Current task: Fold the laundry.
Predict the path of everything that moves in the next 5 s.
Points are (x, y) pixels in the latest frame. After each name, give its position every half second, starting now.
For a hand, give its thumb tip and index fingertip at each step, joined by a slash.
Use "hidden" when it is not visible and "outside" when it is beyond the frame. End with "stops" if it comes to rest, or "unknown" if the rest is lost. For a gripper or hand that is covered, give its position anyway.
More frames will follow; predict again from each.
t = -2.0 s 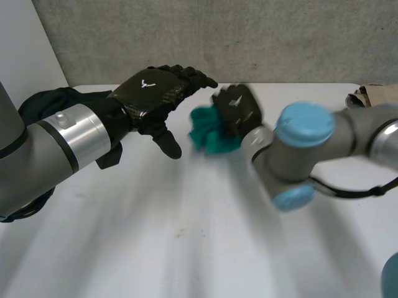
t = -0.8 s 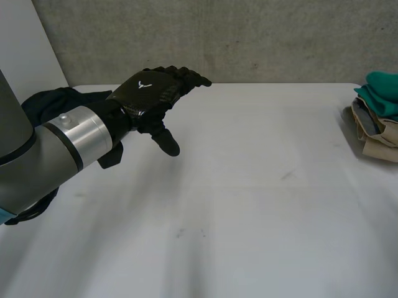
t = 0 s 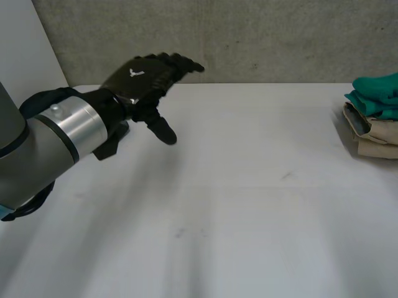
black shorts: (73, 120) (73, 120) (78, 119) (171, 177) (190, 189) (190, 189) (178, 137) (165, 86) (159, 126) (156, 142) (188, 173)
left robot hand: (172, 142)/(203, 70) (55, 104)/(70, 70) (70, 112)/(78, 91) (197, 200)/(233, 142) (111, 169)/(130, 114) (111, 179)/(118, 159) (94, 104)/(99, 87) (77, 29)/(80, 16) (111, 106)/(120, 82) (117, 121)/(130, 94) (127, 182)/(137, 157)
right robot hand: outside (262, 179)/(239, 120) (269, 195)/(250, 139) (310, 164)/(302, 108) (260, 181)/(239, 132) (226, 173)/(214, 143) (244, 103)/(232, 81) (261, 33)/(250, 20) (258, 150)/(245, 106) (223, 168)/(212, 139) (263, 189)/(254, 168)

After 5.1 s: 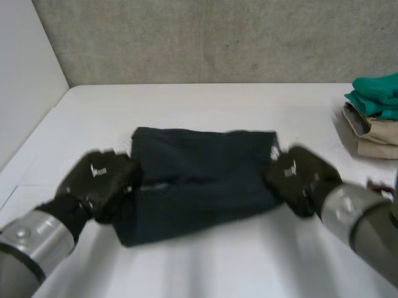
black shorts: (196, 180) (215, 152) (197, 111) (218, 184) (230, 177) (239, 169) (249, 168) (258, 166) (230, 173) (223, 173) (223, 173)
left robot hand: (129, 197)/(139, 174) (143, 117)/(154, 93) (133, 97)/(142, 71) (137, 230)/(143, 208) (168, 156)/(177, 135) (175, 139)/(186, 107) (173, 151)/(188, 106) (171, 163)/(190, 106) (162, 159)/(180, 98) (178, 151)/(193, 96) (204, 162)/(218, 122)
right robot hand: (275, 195)/(266, 175) (277, 114)/(266, 94) (265, 96)/(254, 72) (283, 217)/(275, 199) (285, 171)/(277, 152) (305, 155)/(296, 133) (332, 159)/(323, 136) (359, 163)/(349, 138) (248, 152)/(228, 118) (241, 154)/(219, 106) (259, 161)/(246, 120)

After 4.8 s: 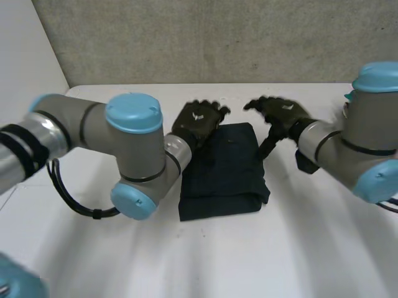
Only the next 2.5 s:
black shorts: (223, 173) (223, 173) (223, 173) (235, 135) (247, 98) (254, 76)
left robot hand: (210, 155)/(228, 110) (195, 173)/(205, 140) (208, 176)/(251, 102) (201, 171)/(245, 96) (194, 167)/(239, 89) (190, 164)/(235, 86)
right robot hand: (260, 157)/(245, 108) (259, 168)/(248, 138) (248, 199)/(240, 140) (254, 150)/(247, 103) (260, 102)/(253, 66) (264, 73)/(257, 43)

